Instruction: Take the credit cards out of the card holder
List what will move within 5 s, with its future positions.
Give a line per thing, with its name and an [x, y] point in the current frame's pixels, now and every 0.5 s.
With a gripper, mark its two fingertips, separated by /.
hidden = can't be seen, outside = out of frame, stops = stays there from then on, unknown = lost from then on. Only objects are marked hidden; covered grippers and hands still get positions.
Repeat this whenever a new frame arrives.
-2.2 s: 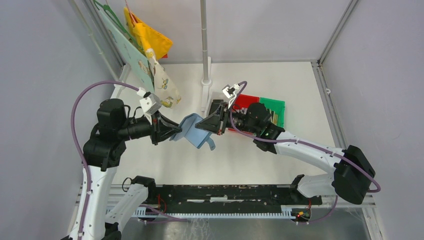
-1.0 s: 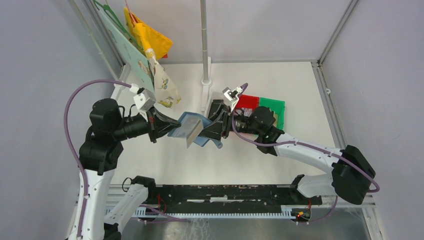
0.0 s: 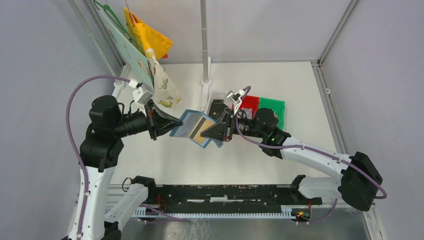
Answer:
robot's left gripper: [183, 121]/[183, 121] [182, 119]/[185, 126] [186, 127]/[188, 132] [187, 129]/[187, 130] [185, 124]/[185, 124] [185, 123]/[185, 124] [187, 125]/[187, 125] [186, 123]/[186, 124] stops
robot's right gripper: [201, 133]/[201, 133] [201, 130]/[201, 130] [201, 128]/[201, 128] [200, 135]/[201, 131] [217, 118]/[220, 111] [199, 131]/[200, 125] [194, 134]/[195, 129] [189, 134]/[189, 132] [190, 133]/[190, 133] [192, 132]/[192, 132] [191, 129]/[191, 127]

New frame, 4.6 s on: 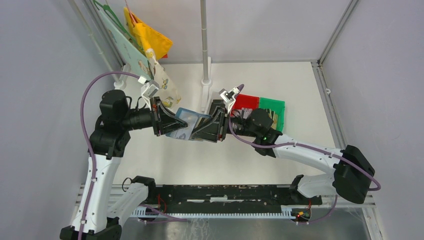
robot's right gripper: [192, 133]/[192, 131] [190, 128]/[191, 126] [191, 126]/[191, 124] [189, 125]/[190, 123] [196, 126]/[196, 126] [202, 128]/[202, 128] [203, 130]/[203, 130] [202, 131]/[201, 128] [197, 134]/[195, 130] [189, 136]/[188, 133] [190, 135]/[190, 135]

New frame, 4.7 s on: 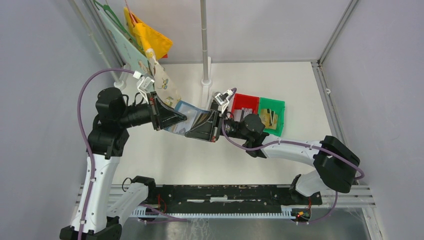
blue card holder: [187, 121] [190, 122] [191, 123] [191, 124] [191, 123] [192, 123] [189, 123] [186, 134] [186, 136] [187, 133] [188, 126]
silver credit card: [184, 120] [189, 125] [197, 137] [210, 178] [212, 185] stops
gold card with black stripe: [200, 125] [204, 126] [206, 128] [203, 129] [202, 128] [202, 128] [197, 126] [195, 135] [195, 138] [195, 134] [196, 125]
robot's left gripper: [186, 116]/[187, 117] [188, 118]/[188, 119] [188, 119]/[188, 120] [188, 120]/[188, 121] [187, 119]/[187, 120] [187, 118]/[187, 119] [183, 114]/[189, 124] [185, 124]/[187, 129] [186, 134]/[186, 135] [184, 124]/[184, 125] [185, 117]/[185, 117]
robot's right gripper: [185, 133]/[185, 133] [196, 136]/[196, 136] [197, 137]/[196, 134] [194, 132]/[193, 131] [201, 135]/[203, 130] [205, 133]/[204, 131] [201, 127]/[201, 127] [202, 139]/[202, 139] [199, 143]/[199, 143] [203, 139]/[205, 131] [213, 133]/[211, 122]

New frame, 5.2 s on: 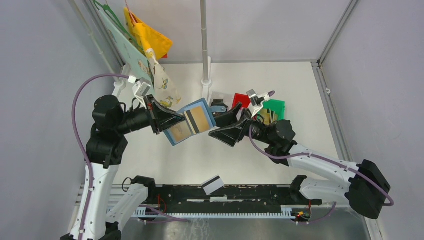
blue card holder: [189, 122] [186, 124] [189, 138] [185, 144] [186, 141] [189, 139] [192, 138] [195, 142] [196, 141] [196, 127] [197, 113]
gold card with black stripe: [197, 120] [192, 121] [193, 135] [189, 140] [190, 137] [191, 135] [190, 134] [191, 138] [190, 139] [191, 126] [192, 112]
robot's left gripper: [185, 116]/[185, 116] [182, 116]/[188, 126] [178, 122]/[183, 139] [185, 134]/[186, 141] [187, 137]/[187, 137] [188, 129]/[188, 129] [186, 127]/[188, 135] [185, 141]/[185, 146] [186, 143]/[186, 143] [189, 122]/[189, 122] [190, 113]/[190, 113]
robot's right gripper: [209, 132]/[208, 121] [200, 123]/[200, 123] [200, 134]/[200, 134] [196, 140]/[196, 140] [195, 145]/[195, 136] [198, 135]/[197, 133] [191, 128]/[191, 128] [194, 136]/[194, 136] [191, 138]/[191, 136] [210, 116]/[214, 108] [205, 124]/[204, 119]

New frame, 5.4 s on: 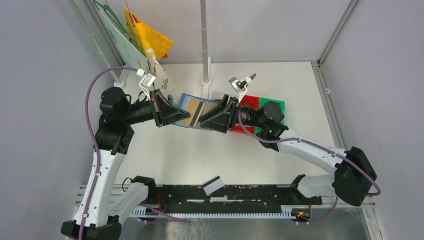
gold card with black stripe: [191, 112] [191, 113] [193, 115] [195, 117] [197, 118] [196, 116] [196, 115] [221, 115] [259, 116] [266, 118] [266, 119]
robot's right gripper: [200, 124]/[199, 119] [194, 117]/[194, 116] [197, 119]/[197, 119] [199, 119]/[199, 119] [203, 121]/[203, 121] [198, 121]/[198, 121] [197, 119]/[197, 119] [220, 115]/[220, 115] [259, 117]/[259, 117] [277, 124]/[277, 124] [271, 121]/[271, 121]

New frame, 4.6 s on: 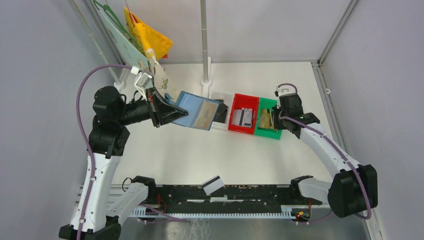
robot's right gripper: [277, 124]/[277, 124] [270, 120]/[270, 120] [266, 107]/[277, 106] [229, 119]/[233, 109] [216, 126]/[214, 117] [215, 122]/[214, 118] [213, 126]/[211, 119] [216, 131]/[214, 125] [218, 131]/[217, 129] [214, 127]/[214, 126] [210, 125]/[209, 118]

